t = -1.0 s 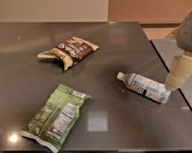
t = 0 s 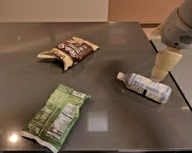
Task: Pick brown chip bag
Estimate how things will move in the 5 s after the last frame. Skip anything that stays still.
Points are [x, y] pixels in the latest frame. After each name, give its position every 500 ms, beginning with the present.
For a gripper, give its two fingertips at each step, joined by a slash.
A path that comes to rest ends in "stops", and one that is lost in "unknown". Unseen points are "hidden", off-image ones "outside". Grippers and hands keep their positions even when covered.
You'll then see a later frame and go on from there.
robot gripper: [155, 80]/[152, 33] [142, 75]/[138, 32] [129, 71]/[125, 30] [116, 65]/[111, 27] [102, 60]/[92, 27] [98, 61]/[85, 30] [93, 62]/[77, 34] [89, 62]/[71, 36] [86, 61]/[67, 35] [81, 58]/[68, 40] [78, 54]/[70, 42]

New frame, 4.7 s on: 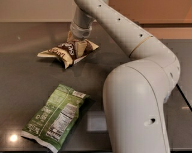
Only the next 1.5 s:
brown chip bag: [69, 52] [69, 50] [71, 48] [74, 40]
robot gripper: [79, 57]/[68, 42] [77, 52]/[70, 42] [78, 48]/[74, 39] [82, 40]/[78, 31]

